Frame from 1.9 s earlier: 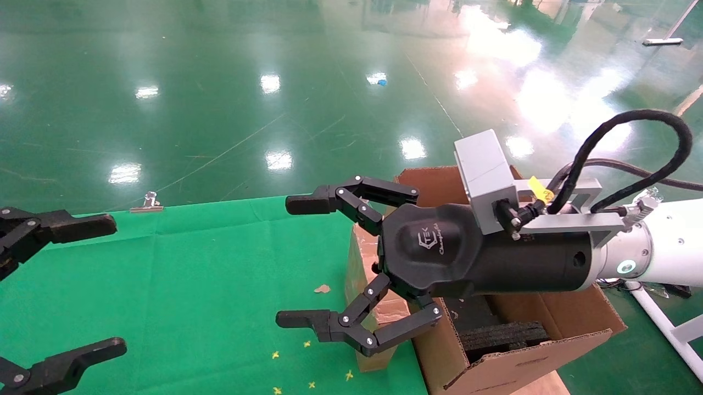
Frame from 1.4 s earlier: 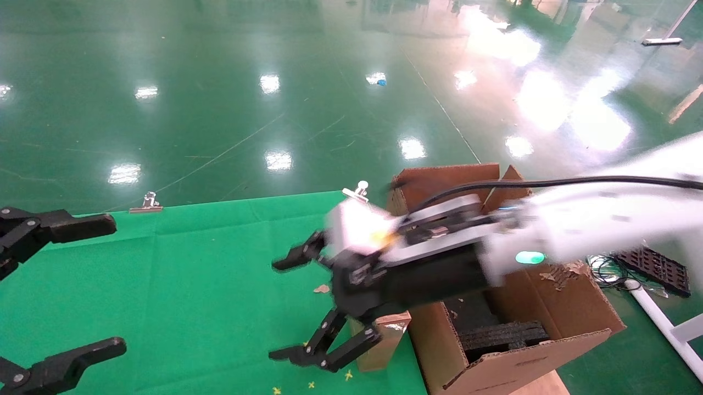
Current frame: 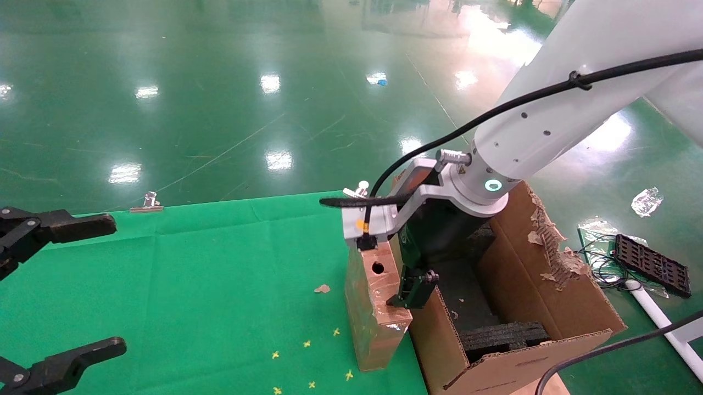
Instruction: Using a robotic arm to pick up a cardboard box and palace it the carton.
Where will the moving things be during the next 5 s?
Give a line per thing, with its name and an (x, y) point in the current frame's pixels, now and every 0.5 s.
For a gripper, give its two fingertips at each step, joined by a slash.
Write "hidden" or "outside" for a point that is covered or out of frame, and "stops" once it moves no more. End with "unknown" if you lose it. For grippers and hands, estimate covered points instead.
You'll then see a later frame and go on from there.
small taped cardboard box: (375, 297) (375, 297) (375, 297) (377, 297) (380, 299) (379, 274) (402, 154) (485, 202) (528, 239) (534, 251) (531, 257)
robot's left gripper: outside/(25, 277) outside/(25, 277) outside/(25, 277) outside/(26, 278) (40, 387)/(36, 284) (56, 357)/(52, 300) (61, 334)/(60, 317) (61, 328)/(61, 322) (61, 335)/(60, 316) (55, 359)/(51, 299) (38, 390)/(34, 282)
robot's right gripper: (388, 300)/(382, 250) (363, 272)/(384, 237) (360, 287)/(391, 262) (366, 304)/(396, 280) (374, 311)/(397, 291) (377, 282)/(387, 272) (429, 161)/(436, 157) (510, 192)/(517, 190) (534, 242)/(542, 240) (545, 247)/(553, 246) (532, 261)/(539, 259)

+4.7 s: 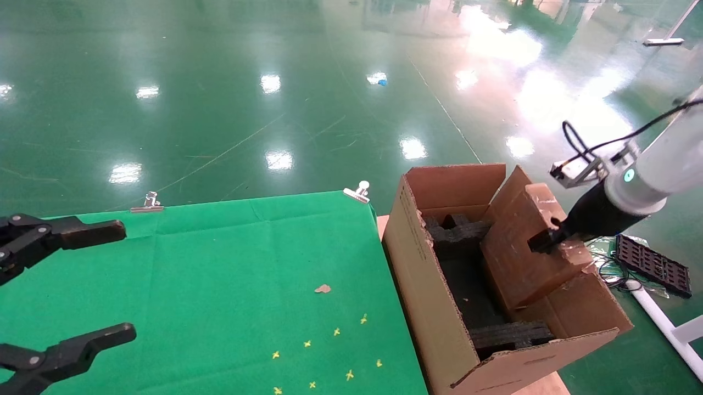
small taped cardboard box: (534, 250) (522, 260) (509, 268) (511, 273) (516, 278) (518, 280) (516, 281) (503, 290) (493, 296) stops
robot's left gripper: (49, 372)/(45, 291) outside/(28, 279) outside/(25, 277) stops
robot's right gripper: (543, 251)/(550, 249) (521, 267)/(527, 266) (509, 280)/(513, 279) (512, 283)/(520, 281) (511, 275)/(532, 269) (508, 249)/(541, 240) (492, 260)/(525, 247) (482, 263)/(511, 247) (459, 232)/(484, 214) (398, 251)/(419, 229) (334, 270)/(350, 240)

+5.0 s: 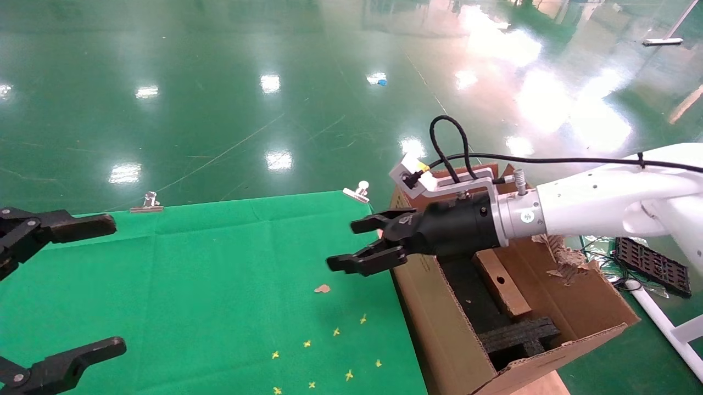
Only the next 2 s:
robot's right gripper: (334, 270)/(350, 240) (296, 280)/(309, 233) (290, 306)/(296, 228) (294, 327)/(296, 233) (293, 322)/(296, 232)

